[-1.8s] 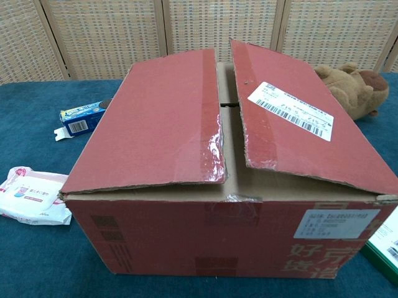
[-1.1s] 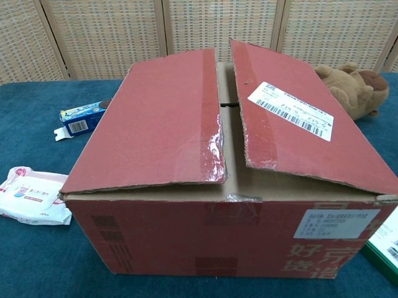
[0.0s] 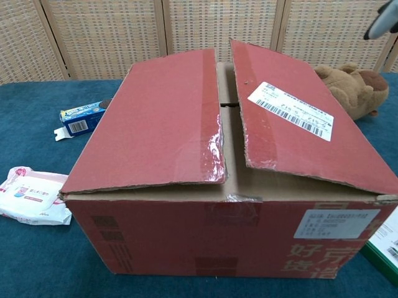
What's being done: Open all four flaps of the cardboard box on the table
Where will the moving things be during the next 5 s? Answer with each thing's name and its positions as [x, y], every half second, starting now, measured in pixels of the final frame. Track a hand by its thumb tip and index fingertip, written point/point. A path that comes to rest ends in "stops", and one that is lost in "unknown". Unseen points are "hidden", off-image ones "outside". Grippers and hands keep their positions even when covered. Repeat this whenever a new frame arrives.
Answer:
right robot hand: [397, 12]/[371, 36] [356, 0]/[281, 41] [309, 27]/[248, 68] [272, 52]/[221, 92] [270, 62]/[226, 102] [281, 43]/[246, 90] [311, 5]/[271, 52] [348, 0]/[303, 19] outside outside outside

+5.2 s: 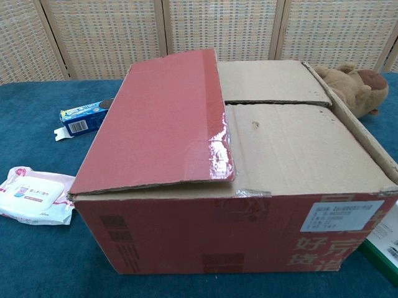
left robot hand: outside outside [11, 13]/[41, 22] [77, 14]/[144, 36] [178, 23]/[216, 68] [207, 49]/[238, 93] [208, 49]/[233, 97] [198, 23]/[222, 75] [171, 0]/[195, 37] [140, 0]/[162, 4] outside

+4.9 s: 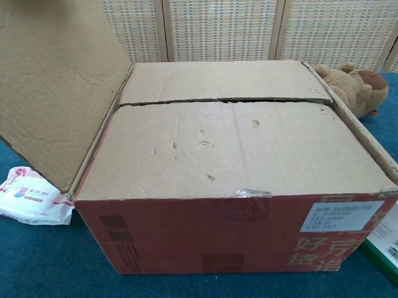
left robot hand: outside [9, 0]/[49, 7] [76, 33]/[102, 6] [123, 61]/[142, 26] [144, 94]/[162, 53] [146, 105]/[163, 59] [147, 110]/[165, 66] [149, 99]/[166, 55] [137, 45]/[156, 16] [129, 10]/[152, 0] [128, 0]/[152, 0]

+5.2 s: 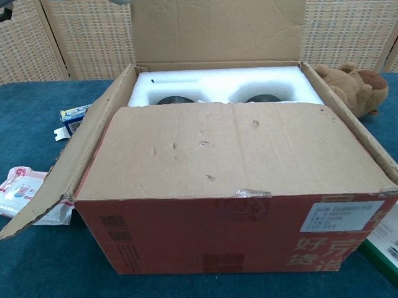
left robot hand: [129, 0]/[152, 0] [136, 3]/[156, 0] [150, 0]/[163, 6] [157, 25]/[163, 49] [161, 58]/[164, 88] [168, 84]/[169, 112] [176, 65]/[176, 95] [176, 2]/[188, 52] [165, 0]/[187, 24] [150, 28]/[168, 63] [124, 48]/[134, 98]

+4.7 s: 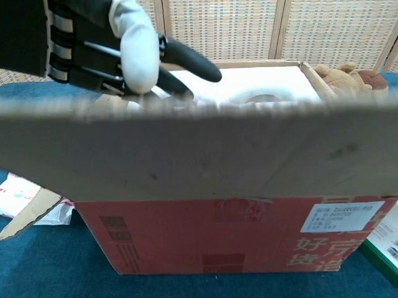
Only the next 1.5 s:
left robot hand: [141, 84]/[149, 127] [113, 24]/[124, 78] [41, 0]/[51, 33] outside

